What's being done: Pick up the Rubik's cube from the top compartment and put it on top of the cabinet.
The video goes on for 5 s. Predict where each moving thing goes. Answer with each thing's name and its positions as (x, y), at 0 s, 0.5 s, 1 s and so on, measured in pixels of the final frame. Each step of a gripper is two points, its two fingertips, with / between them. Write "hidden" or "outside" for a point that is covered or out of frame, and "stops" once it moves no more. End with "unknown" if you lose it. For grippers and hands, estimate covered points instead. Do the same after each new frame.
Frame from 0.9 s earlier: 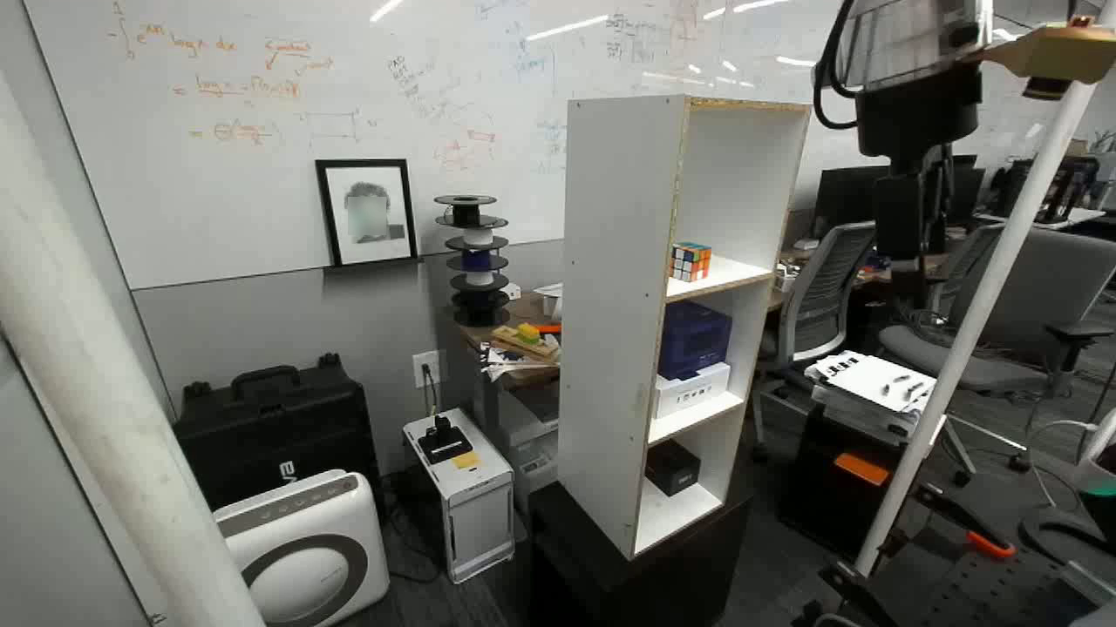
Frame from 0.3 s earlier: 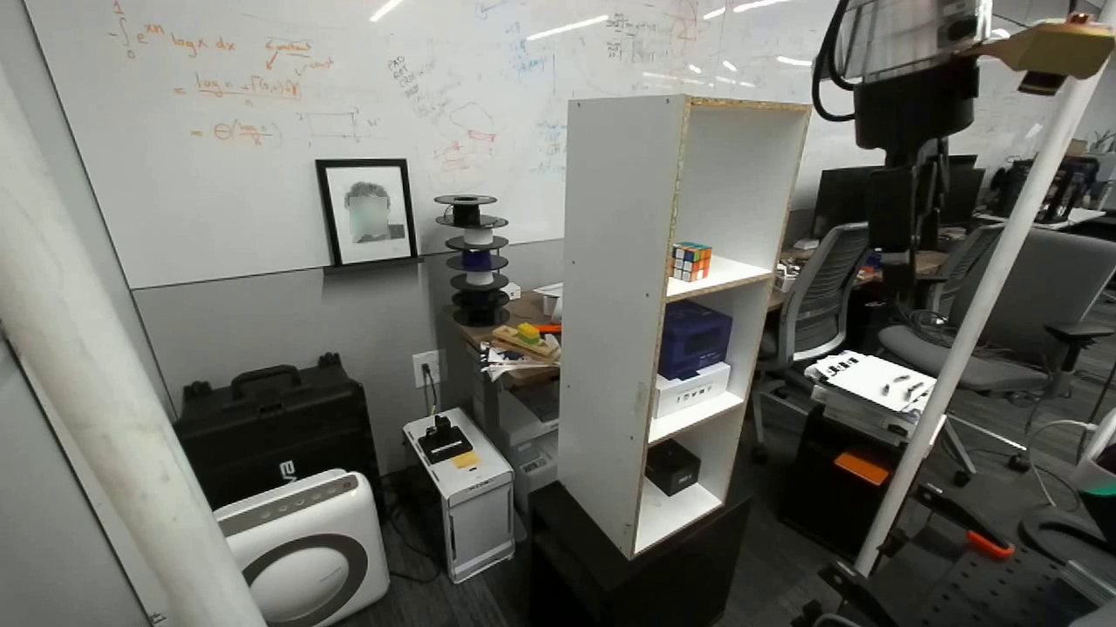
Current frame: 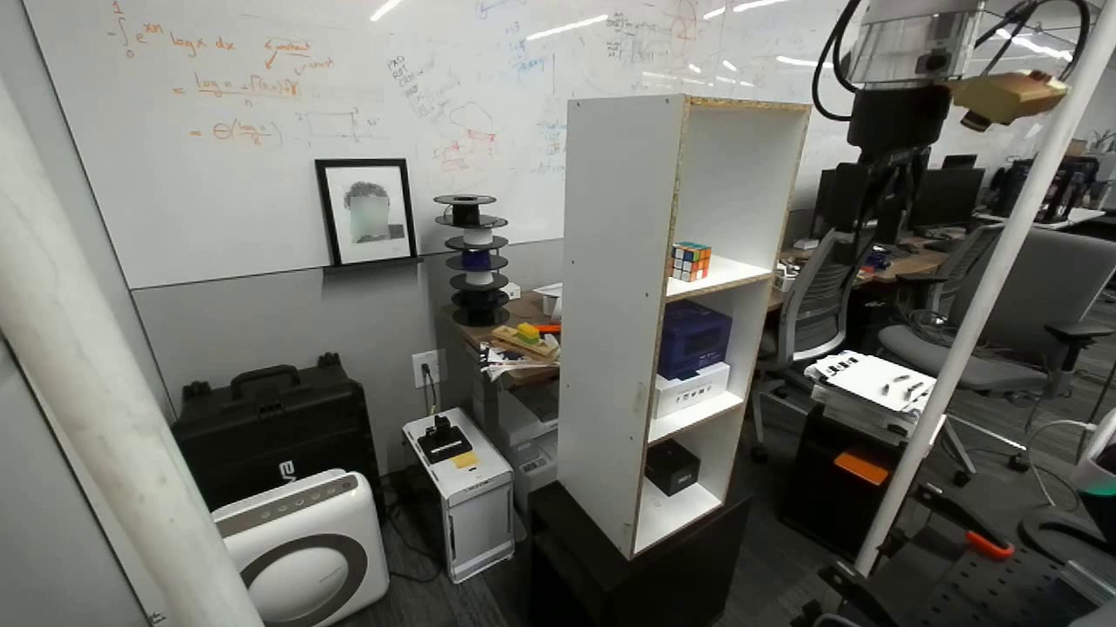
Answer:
Rubik's cube: (691, 261) (691, 261) (691, 261) (691, 261) (691, 261) (702, 261) (751, 239) (795, 163) (828, 22) (789, 17) (741, 75)
gripper: (882, 243)/(844, 263) (850, 245)/(808, 250) (790, 258)/(752, 262) (736, 252)/(700, 254) (712, 259)/(677, 262) (704, 266)/(679, 268) (768, 262)/(742, 264) (811, 189)/(780, 185) (839, 16)/outside (800, 22)/(767, 4) (750, 90)/(718, 77)

